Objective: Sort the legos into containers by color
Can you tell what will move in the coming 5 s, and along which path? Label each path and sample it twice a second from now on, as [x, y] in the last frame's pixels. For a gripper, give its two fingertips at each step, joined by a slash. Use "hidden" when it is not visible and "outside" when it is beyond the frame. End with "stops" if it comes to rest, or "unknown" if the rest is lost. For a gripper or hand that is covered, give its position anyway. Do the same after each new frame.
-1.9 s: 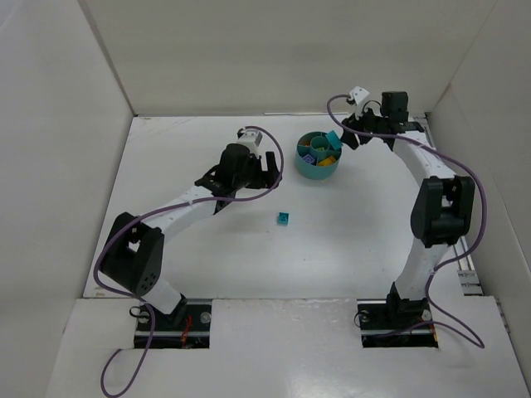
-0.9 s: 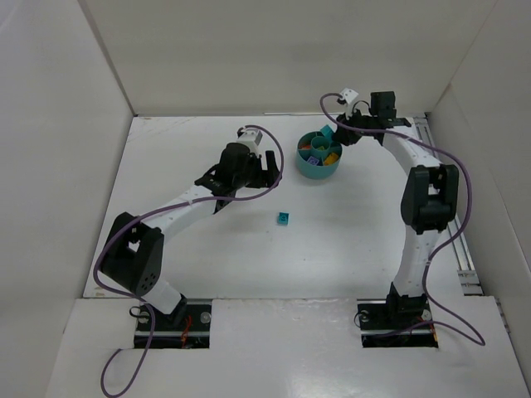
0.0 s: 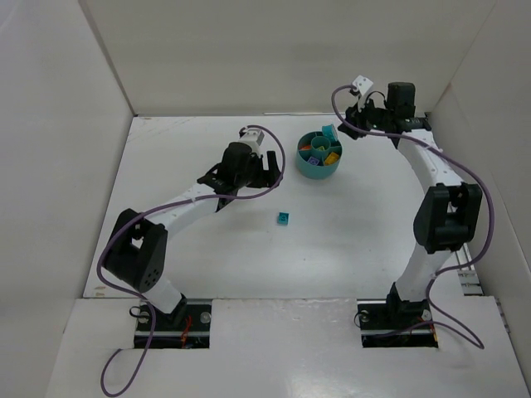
large teal lego brick: [329, 133] [329, 133] [331, 136] [336, 144] [336, 145] [336, 144] [335, 144] [334, 144] [334, 148] stops
robot's right gripper: [337, 128]/[344, 120] [326, 115]/[333, 108] [325, 124]/[332, 118] [327, 133]/[334, 127] [330, 139]/[337, 132] [354, 137]/[364, 130] [339, 150]/[347, 144] [333, 156]/[342, 148] [332, 145]/[344, 134] [330, 153]/[341, 140] [329, 157]/[340, 144]

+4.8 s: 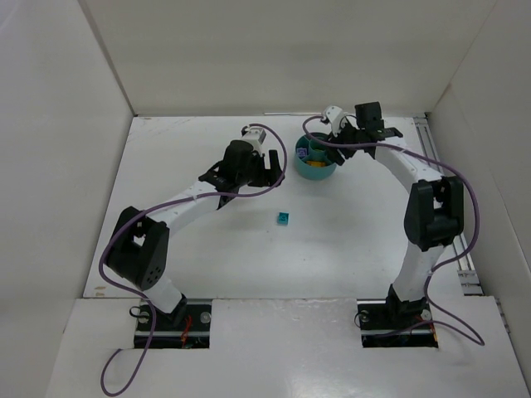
robot's right gripper: [328, 157]/[339, 143] [335, 153]/[340, 147] [335, 150]/[335, 149] [337, 145]/[342, 139] [334, 124]/[343, 118] [326, 131]/[338, 126] [329, 140]/[345, 127] [323, 159]/[339, 141] [331, 159]/[341, 148] [335, 156]/[337, 153] [326, 155]/[337, 143]

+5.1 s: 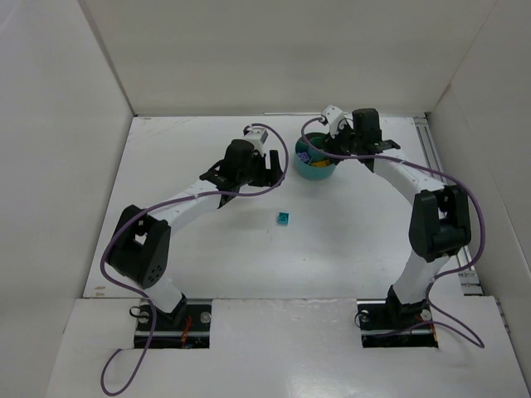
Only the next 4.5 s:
small teal lego brick: [283, 218] [283, 218] hidden hidden hidden hidden hidden hidden hidden [330, 143]
robot's left gripper: [264, 173]/[283, 176] [261, 186]/[283, 189] [275, 218]/[295, 222] [284, 218]/[292, 219] [316, 173]/[324, 175] [333, 138]/[340, 142] [333, 136]/[340, 141] [334, 137]/[342, 143] [308, 111]/[337, 123] [206, 196]/[235, 184]
robot's right gripper: [325, 153]/[337, 141] [332, 165]/[352, 146] [360, 179]/[387, 166] [368, 183]/[396, 170] [379, 183]/[409, 173] [382, 189]/[411, 181] [379, 189]/[408, 180] [377, 190]/[406, 180] [385, 186]/[415, 177] [384, 188]/[413, 181]

